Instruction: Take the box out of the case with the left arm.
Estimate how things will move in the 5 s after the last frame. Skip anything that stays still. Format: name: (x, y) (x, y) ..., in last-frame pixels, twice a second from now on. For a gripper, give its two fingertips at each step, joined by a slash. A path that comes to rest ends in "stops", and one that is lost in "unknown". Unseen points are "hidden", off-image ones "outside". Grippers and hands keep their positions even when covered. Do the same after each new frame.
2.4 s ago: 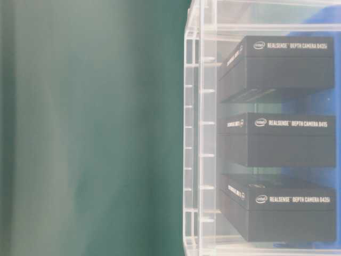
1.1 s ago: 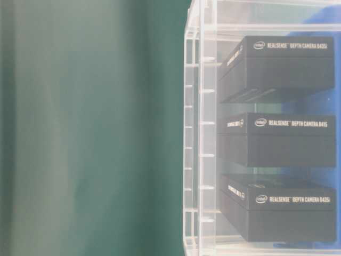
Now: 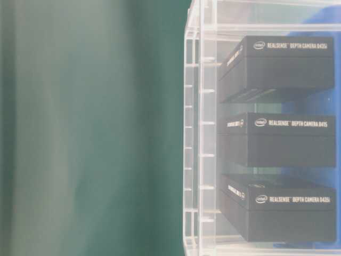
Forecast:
robot's left gripper: outside outside outside outside outside outside outside outside outside/(105, 212) (131, 193)/(121, 128) (139, 172)/(129, 107)

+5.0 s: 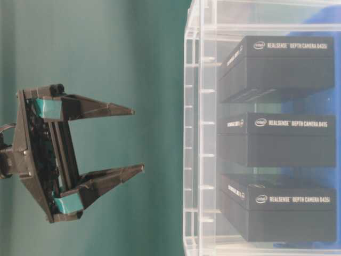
black RealSense D415 box: (278, 139) (278, 139) (278, 139) (278, 139) (278, 139) (278, 139) (278, 139) (278, 140) (278, 141) (260, 141) (232, 139)
robot's left gripper: (139, 172)/(128, 107) (142, 167)/(130, 102) (142, 168)/(131, 103) (142, 168)/(131, 103) (146, 170)/(135, 105) (186, 173)/(178, 108) (219, 169)/(213, 106) (242, 170)/(237, 108) (250, 171)/(245, 112) (249, 156)/(246, 118) (223, 159)/(220, 121)

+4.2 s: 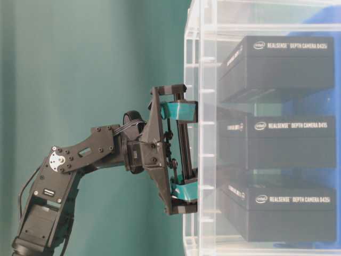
black RealSense D415 box: (278, 142) (250, 140) (222, 138) (141, 147) (115, 153) (115, 154) (116, 154) (104, 157) (88, 160) (73, 163) (145, 181)
robot's left gripper: (248, 158)/(245, 120) (248, 156)/(245, 118) (199, 158)/(197, 119) (108, 163)/(101, 124) (93, 169)/(86, 129) (93, 169)/(86, 130) (93, 169)/(87, 130) (93, 168)/(86, 129) (81, 169)/(73, 118) (48, 193)/(34, 118) (46, 205)/(29, 119)

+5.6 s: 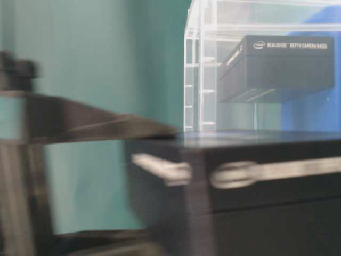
black RealSense D415 box: (266, 209) (340, 207) (340, 203) (340, 187) (340, 171) stops
robot's left gripper: (182, 221)/(175, 138) (307, 225)/(301, 147) (338, 223)/(332, 148) (337, 222)/(331, 150) outside/(327, 106) (308, 221)/(286, 105) (173, 225)/(141, 116) outside/(129, 167) outside outside outside

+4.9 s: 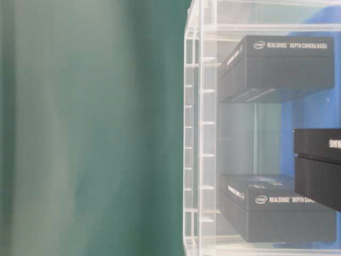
robot's left gripper: outside outside outside outside (139, 227)/(130, 167) (149, 228)/(144, 166) (151, 228)/(147, 167) (151, 228)/(146, 167) (163, 231)/(160, 170) (216, 237)/(211, 177) (241, 231)/(236, 172)

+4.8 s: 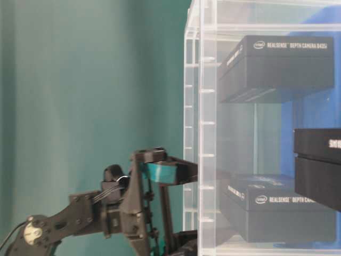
black RealSense D435i box: (277, 207) (277, 206) (277, 209) (277, 211) (222, 211) (153, 212) (107, 208) (106, 208) (106, 209) (112, 220) (115, 245)
robot's left gripper: (231, 233)/(226, 174) (243, 232)/(238, 172) (243, 223)/(240, 185) (244, 226)/(240, 188) (219, 233)/(218, 194) (134, 227)/(130, 187) (85, 223)/(79, 183) (85, 223)/(79, 183) (85, 223)/(79, 183) (83, 224)/(77, 182) outside/(76, 227)

